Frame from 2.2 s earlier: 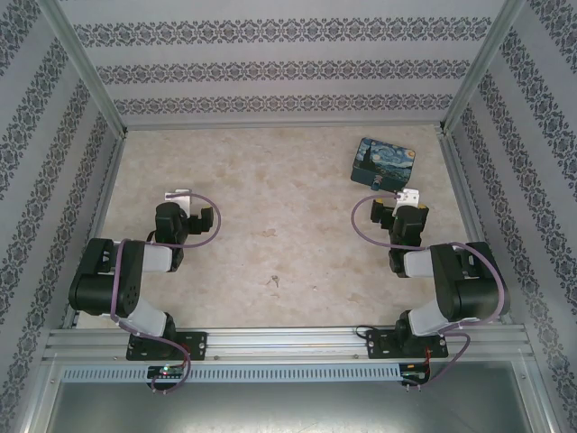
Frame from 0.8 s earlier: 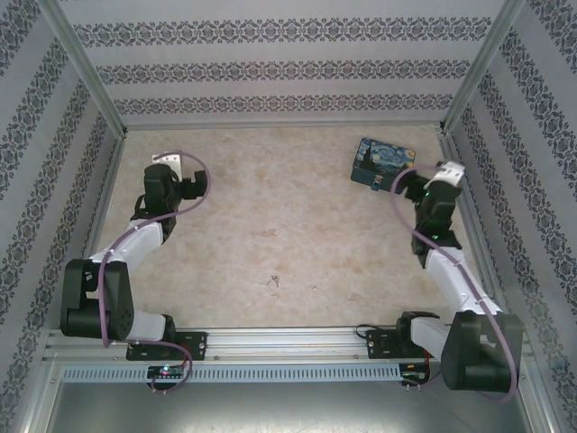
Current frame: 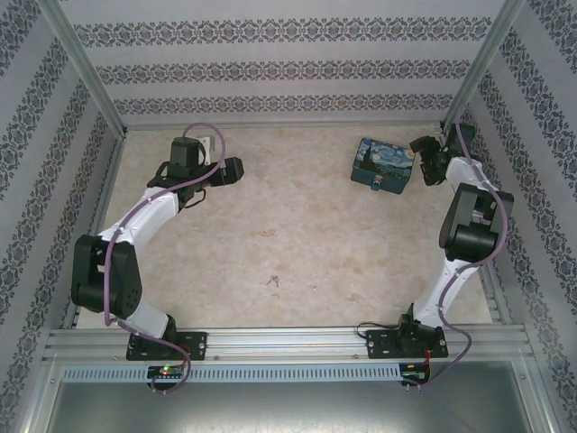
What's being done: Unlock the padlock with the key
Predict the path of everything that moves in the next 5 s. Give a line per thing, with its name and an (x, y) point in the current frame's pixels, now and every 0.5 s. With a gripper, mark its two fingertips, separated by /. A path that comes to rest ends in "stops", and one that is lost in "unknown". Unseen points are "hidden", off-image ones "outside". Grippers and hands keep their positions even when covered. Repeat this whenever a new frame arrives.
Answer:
Starry Night tin box: (383, 165) (373, 162) (335, 162) (300, 164) (301, 164) (300, 165) (294, 173) (288, 187) (283, 207) stops
small blue padlock: (375, 185) (370, 183) (331, 182) (289, 182) (290, 182) (290, 182) (287, 192) (285, 208) (281, 230) stops
robot's left gripper: (211, 171)/(239, 167) (224, 171)/(252, 169) (228, 173)/(255, 170) (239, 169)/(264, 165) (255, 155)/(278, 151) (269, 147)/(290, 143) (272, 163)/(292, 158) (261, 190)/(283, 183) (255, 210)/(278, 203) (251, 208)/(275, 200) (221, 187)/(245, 176)
robot's right gripper: (414, 149)/(423, 172) (394, 144)/(403, 163) (354, 150)/(365, 163) (317, 161)/(331, 171) (320, 156)/(333, 168) (318, 156)/(330, 168) (314, 158)/(326, 169) (303, 176)/(317, 187) (296, 192)/(312, 203) (295, 193)/(317, 208) (314, 188)/(341, 199)

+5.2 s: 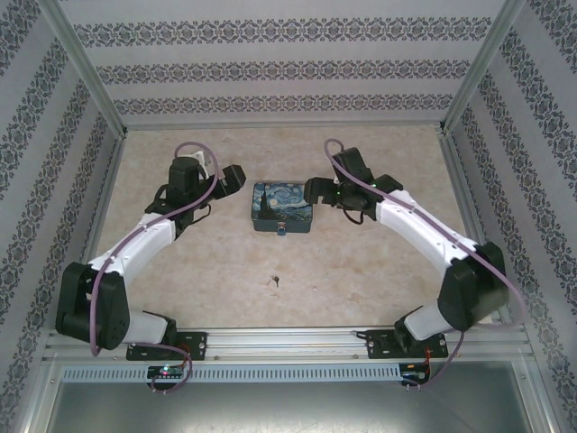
robot's left gripper: (216, 183)/(241, 173) (213, 189)/(238, 181) (212, 197)/(236, 187) (209, 198)/(233, 187) (207, 198)/(231, 185) (206, 199)/(230, 186) (207, 200)/(230, 187) (215, 204)/(237, 189) (222, 211)/(242, 196) stops
robot's right gripper: (312, 192)/(343, 197) (314, 211)/(340, 215) (278, 272)/(295, 260) (275, 285)/(289, 271) (271, 285)/(283, 271) (272, 286)/(281, 273) (274, 276)/(276, 275) (284, 272)/(284, 271) (280, 274)/(288, 268) (281, 275)/(287, 269) (279, 269)/(279, 269)

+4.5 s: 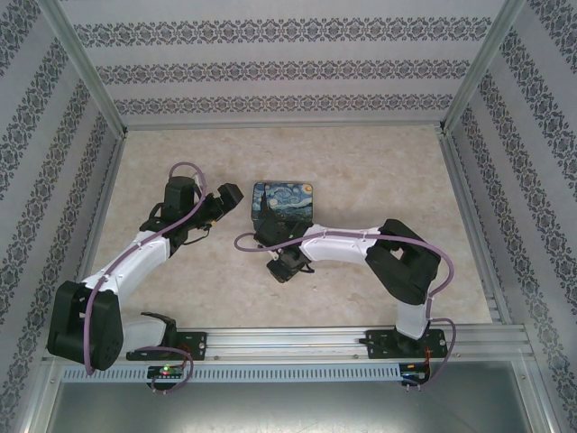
robot's left gripper: (222, 211)/(241, 195) (222, 212)/(241, 196) (234, 215)/(252, 200) (250, 237)/(267, 221) (259, 230)/(270, 212) (276, 214)/(281, 205) (280, 215)/(283, 209) (282, 217)/(284, 213) (283, 216)/(284, 215) (285, 212)/(285, 212) (288, 185)/(288, 184)
robot's right gripper: (281, 275)/(288, 269) (279, 269)/(279, 269) (285, 263)/(285, 262) (290, 264)/(290, 264) (295, 236)/(296, 236) (290, 227)/(291, 227) (290, 225)/(290, 225) (289, 225)/(290, 225) (289, 225)/(289, 225) (297, 206)/(311, 209) (294, 180)/(303, 188)

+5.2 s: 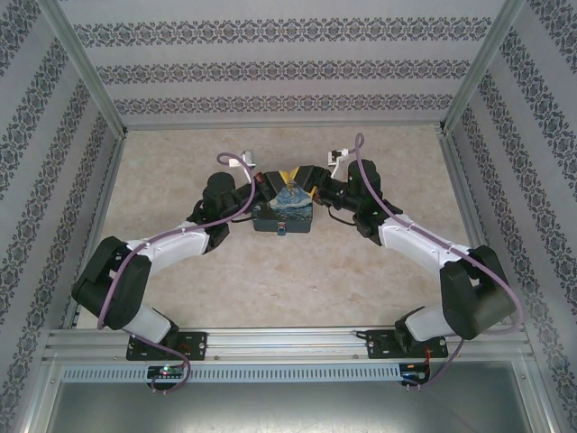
small metal key: (289, 180) (288, 176) (287, 172) (286, 170) (285, 171) stops
robot's left gripper: (287, 175)/(287, 175) (283, 163)/(283, 163) (282, 162)/(282, 162) (282, 162)/(282, 162) (282, 163)/(282, 163) (281, 165)/(281, 165) stops
robot's right gripper: (292, 174)/(299, 182) (291, 166)/(294, 172) (288, 166)/(290, 172) (285, 169)/(287, 173) (286, 172)/(287, 175) stops

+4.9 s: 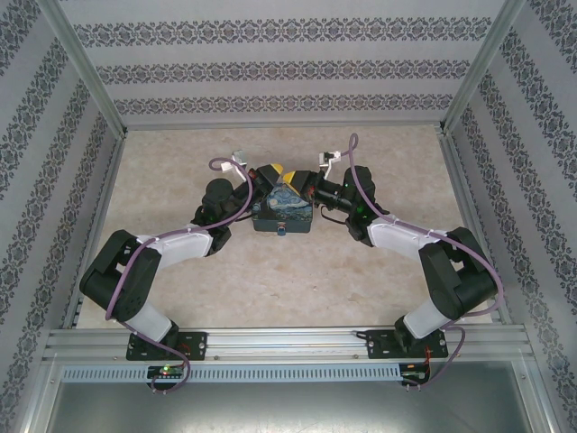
Starry Night tin box: (282, 207) (282, 207) (282, 207) (282, 207) (283, 206) (285, 205) (288, 201) (292, 200) stops
small metal key: (282, 172) (272, 161) hidden hidden hidden hidden hidden hidden hidden hidden hidden
robot's left gripper: (281, 167)/(281, 167) (264, 173)/(271, 162) (251, 208)/(272, 200) (254, 242)/(275, 240) (270, 236)/(286, 239) (276, 231)/(290, 234) (283, 226)/(297, 230) (291, 224)/(305, 226) (292, 225)/(306, 227) (294, 224)/(306, 224) (296, 223)/(305, 221)
robot's right gripper: (285, 178)/(285, 178) (289, 185)/(289, 185) (300, 194)/(300, 195) (302, 196)/(302, 196) (297, 187)/(297, 187) (300, 184)/(300, 184) (300, 185)/(301, 185) (302, 186)/(303, 186) stops

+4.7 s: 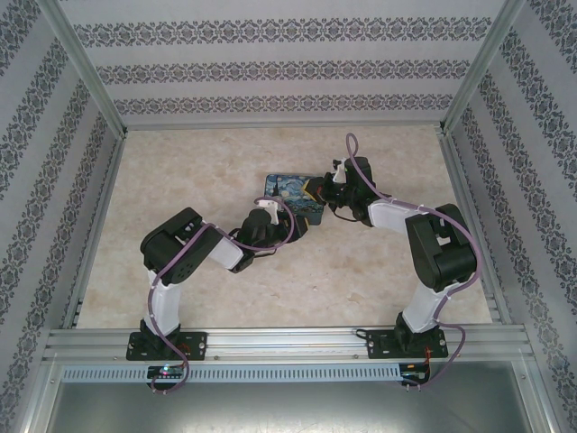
Starry Night tin box: (294, 199) (294, 199) (295, 198) (296, 197) (298, 195) (299, 193) (300, 193) (301, 193) (301, 192) stops
robot's right gripper: (304, 188)/(304, 188) (305, 187)/(305, 188) (304, 188)/(305, 188) (304, 190)/(304, 191) (304, 192)/(304, 192) (304, 192)/(304, 193) (307, 188)/(307, 189) (313, 167)/(313, 167) (312, 170)/(312, 171) stops

